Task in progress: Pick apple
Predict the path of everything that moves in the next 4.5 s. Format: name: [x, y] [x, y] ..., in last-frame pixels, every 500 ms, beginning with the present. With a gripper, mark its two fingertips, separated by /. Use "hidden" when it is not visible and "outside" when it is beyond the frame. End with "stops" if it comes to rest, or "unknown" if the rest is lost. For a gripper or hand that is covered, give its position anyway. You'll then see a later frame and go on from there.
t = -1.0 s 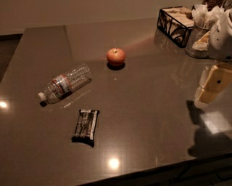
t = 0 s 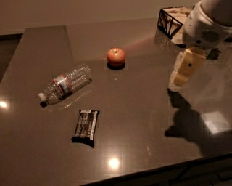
red apple: [116, 57] [116, 57] [116, 57] [116, 57] [116, 57] [116, 57] [116, 57] [117, 57] [121, 54] [125, 50]
robot gripper: [174, 89]/[173, 77] [148, 76]/[148, 65] [127, 69]/[129, 57] [115, 67]/[118, 54] [111, 67]/[115, 53] [109, 68]/[113, 53] [109, 65]/[113, 54] [112, 62]/[114, 55] [116, 60]/[118, 52] [121, 56]/[123, 48]

